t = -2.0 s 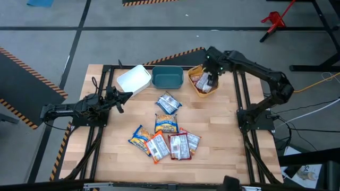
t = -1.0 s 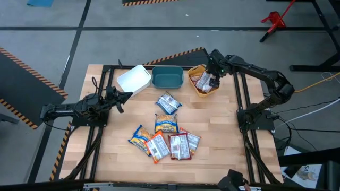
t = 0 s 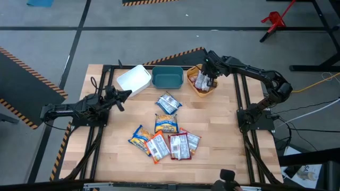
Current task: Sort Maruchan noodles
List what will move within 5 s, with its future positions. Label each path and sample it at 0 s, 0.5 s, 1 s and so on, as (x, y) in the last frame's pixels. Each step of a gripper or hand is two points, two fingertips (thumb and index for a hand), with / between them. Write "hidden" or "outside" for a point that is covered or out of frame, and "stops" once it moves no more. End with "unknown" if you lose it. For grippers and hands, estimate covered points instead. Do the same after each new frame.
human hand: (234, 189)/(235, 185) (229, 187)/(231, 181) (224, 185)/(227, 175) (225, 185)/(228, 177) (234, 186)/(238, 174) outside outside outside (213, 189)/(215, 182) (215, 188)/(217, 181) outside
robot's right gripper: (209, 73)/(209, 73) (201, 73)/(201, 70) (199, 77)/(202, 68) (201, 70)/(201, 69) (209, 61)/(211, 58) (216, 73)/(219, 71) (202, 71)/(204, 68) (193, 71)/(194, 68) (191, 76)/(193, 73) (193, 78)/(194, 74) (183, 87)/(184, 84)

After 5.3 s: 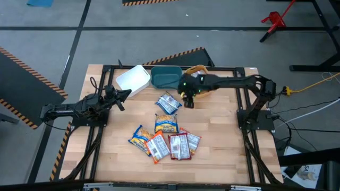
blue and white noodle packet: (168, 103) (168, 103) (168, 103) (166, 103) (164, 103) (164, 103) (163, 103) (160, 103) (158, 103) (161, 102) (161, 89)
robot's right gripper: (182, 99)/(182, 92) (176, 107)/(177, 95) (176, 107)/(177, 98) (176, 104)/(176, 103) (170, 100)/(170, 100) (173, 108)/(172, 100) (170, 107)/(170, 97) (169, 103)/(169, 103) (168, 103)/(168, 102) (167, 98)/(167, 98) (165, 88)/(165, 88)

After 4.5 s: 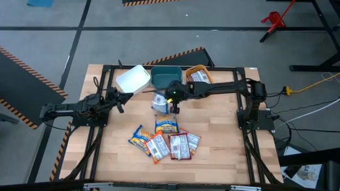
blue and white noodle packet: (161, 102) (161, 89) (159, 77) (161, 77) (164, 77) stops
human hand: outside outside outside outside (192, 182)/(193, 173) (187, 188)/(188, 181) outside outside outside outside outside
robot's right gripper: (167, 98)/(167, 98) (165, 88)/(165, 88) (164, 69)/(164, 69) (164, 70)/(164, 70) (171, 69)/(171, 68) (171, 74)/(172, 69) (176, 109)/(174, 103) (178, 120)/(172, 110) (177, 122)/(170, 114) (174, 118)/(172, 116) (170, 115)/(170, 115)

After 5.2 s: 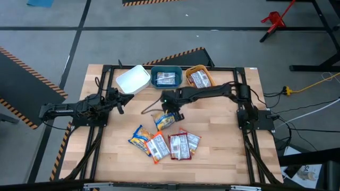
blue and yellow noodle packet: (164, 119) (165, 106) (167, 104) (167, 103) (168, 102) (168, 101) (167, 100) (166, 102) (167, 100) stops
robot's right gripper: (170, 109)/(170, 109) (169, 96)/(169, 96) (170, 89)/(170, 89) (172, 108)/(170, 97) (172, 110)/(169, 98) (172, 105)/(171, 96) (171, 105)/(171, 100) (169, 105)/(168, 100) (170, 87)/(170, 82) (167, 105)/(167, 95) (169, 105)/(169, 94)

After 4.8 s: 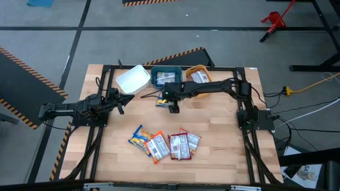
blue and yellow noodle packet: (167, 99) (167, 99) (167, 99) (168, 99) (168, 97) (167, 96) (163, 96) (159, 85) (166, 74) stops
human hand: outside outside outside outside outside outside outside outside (182, 190)/(180, 181) (182, 187)/(180, 177) (182, 184)/(180, 172)
robot's right gripper: (169, 106)/(169, 94) (168, 102)/(168, 90) (171, 105)/(173, 94) (170, 106)/(170, 94) (170, 104)/(171, 94) (170, 100)/(170, 98) (168, 100)/(168, 100) (164, 85)/(164, 85) (170, 74)/(170, 74) (169, 75)/(169, 74) (171, 74)/(170, 71)

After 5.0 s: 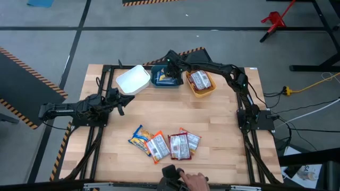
orange noodle packet: (157, 147) (157, 147) (157, 147) (157, 147) (157, 147) (157, 148) (157, 148) (156, 143) (154, 125) (143, 83) (133, 68)
human hand: (182, 184)/(180, 172) (178, 189)/(177, 180) outside outside outside outside outside outside outside outside outside
robot's left gripper: (135, 97)/(135, 97) (135, 97)/(135, 97) (135, 98)/(135, 99) (136, 102)/(136, 102) (136, 101)/(136, 102) (136, 101)/(136, 102) (136, 101)/(136, 102) (136, 102)/(136, 102) (136, 101)/(136, 102) (130, 92)/(130, 93) (125, 87)/(125, 87)
robot's right gripper: (171, 74)/(170, 71) (167, 77)/(166, 68) (163, 123)/(157, 113) (161, 138)/(154, 127) (162, 143)/(156, 132) (163, 146)/(158, 137) (160, 142)/(158, 139) (159, 140)/(159, 140) (155, 117)/(155, 117) (152, 78)/(152, 78) (140, 64)/(140, 64)

